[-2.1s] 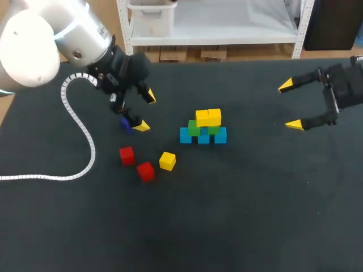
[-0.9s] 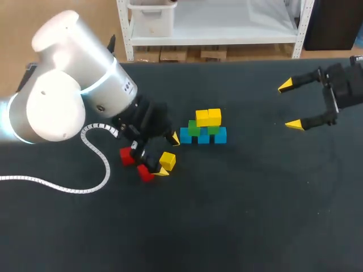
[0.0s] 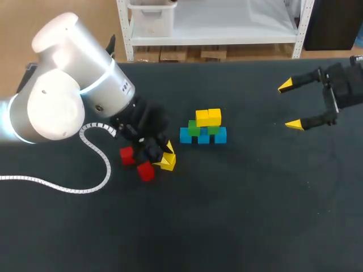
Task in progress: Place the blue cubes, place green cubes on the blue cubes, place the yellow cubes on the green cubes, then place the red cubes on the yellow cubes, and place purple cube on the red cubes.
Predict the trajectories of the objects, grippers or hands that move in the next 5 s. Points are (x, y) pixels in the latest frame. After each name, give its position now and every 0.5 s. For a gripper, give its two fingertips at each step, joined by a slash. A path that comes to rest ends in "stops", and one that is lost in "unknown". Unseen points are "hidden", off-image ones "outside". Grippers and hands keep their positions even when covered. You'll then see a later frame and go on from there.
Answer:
yellow cube: (168, 162) (162, 146) (167, 131) (174, 118) (181, 117) (184, 117) (188, 116) (189, 117) stops
robot's left gripper: (170, 154)/(167, 163) (163, 139)/(162, 148) (162, 115)/(162, 124) (175, 110)/(175, 118) (181, 108)/(181, 117) (185, 109)/(185, 117) (188, 108)/(189, 117) (189, 109)/(190, 118) (190, 110)/(191, 119) (190, 109)/(191, 122) (185, 103)/(187, 128)

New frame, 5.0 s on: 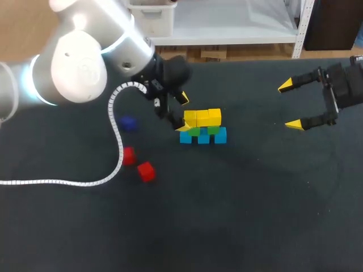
robot's left gripper: (185, 103)/(187, 128) (171, 114)/(172, 126) (178, 119)/(178, 119) (179, 120)/(179, 120) (180, 121)/(180, 121) (181, 122)/(181, 122) (181, 123)/(181, 124) (168, 118)/(168, 136) (140, 124)/(146, 149) (123, 134)/(130, 160) (120, 141)/(126, 166)

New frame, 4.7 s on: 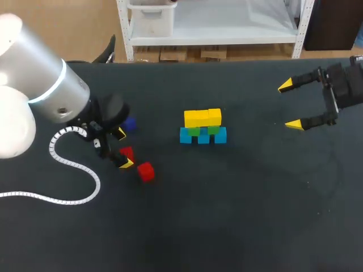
red cube: (127, 156) (127, 156) (127, 154) (131, 141) (153, 119) (174, 108) (191, 106) (196, 107) stops
robot's left gripper: (122, 138)/(129, 164) (120, 142)/(126, 166) (124, 149)/(127, 160) (127, 139)/(130, 148) (148, 114)/(150, 123) (171, 104)/(173, 113) (190, 101)/(191, 110) (195, 104)/(195, 112) (194, 107)/(195, 115) stops

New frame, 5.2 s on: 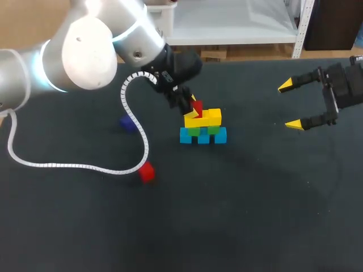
red cube: (146, 172) (146, 172) (146, 172) (146, 172) (146, 172) (146, 172) (146, 172) (146, 172) (147, 171) (159, 167) (197, 167)
robot's left gripper: (194, 106)/(195, 114) (194, 106)/(194, 114) (194, 106)/(195, 114) (194, 103)/(195, 117) (178, 91)/(177, 117) (147, 125)/(135, 155) (153, 143)/(127, 168) (161, 157)/(131, 174) (154, 167)/(141, 174) (158, 160)/(150, 167) (199, 160)/(198, 169)

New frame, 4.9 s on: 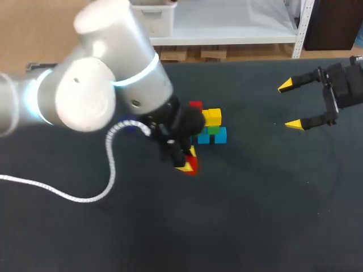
red cube: (191, 165) (219, 170) (233, 173) stops
robot's left gripper: (191, 159)/(188, 168) (222, 165)/(221, 175) (237, 165)/(236, 178) (235, 142)/(231, 172) (176, 129)/(175, 162) (123, 98)/(119, 129) (132, 93)/(127, 121) stops
robot's right gripper: (286, 123)/(280, 91) (286, 123)/(280, 91) (286, 123)/(280, 91) (286, 123)/(280, 91) (286, 123)/(280, 91) (286, 123)/(280, 91) (284, 128)/(275, 95) (288, 140)/(268, 109) (287, 135)/(266, 105) (281, 151)/(256, 122) (276, 151)/(241, 133)

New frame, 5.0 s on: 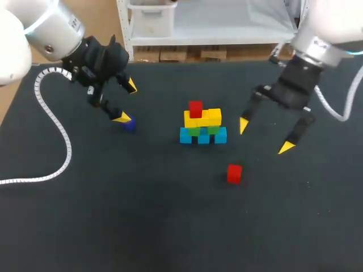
red cube: (234, 174) (234, 174) (234, 174) (234, 174) (234, 174) (237, 167) (242, 150) (247, 138) (250, 129) (239, 115) (227, 106)
robot's right gripper: (276, 151)/(241, 133) (263, 161)/(227, 148) (255, 171)/(220, 161) (246, 173)/(220, 167) (241, 172)/(225, 169) (240, 166)/(229, 162) (252, 149)/(242, 141) (254, 144)/(248, 133) (257, 133)/(252, 121) (247, 116)/(244, 105) (231, 109)/(229, 99)

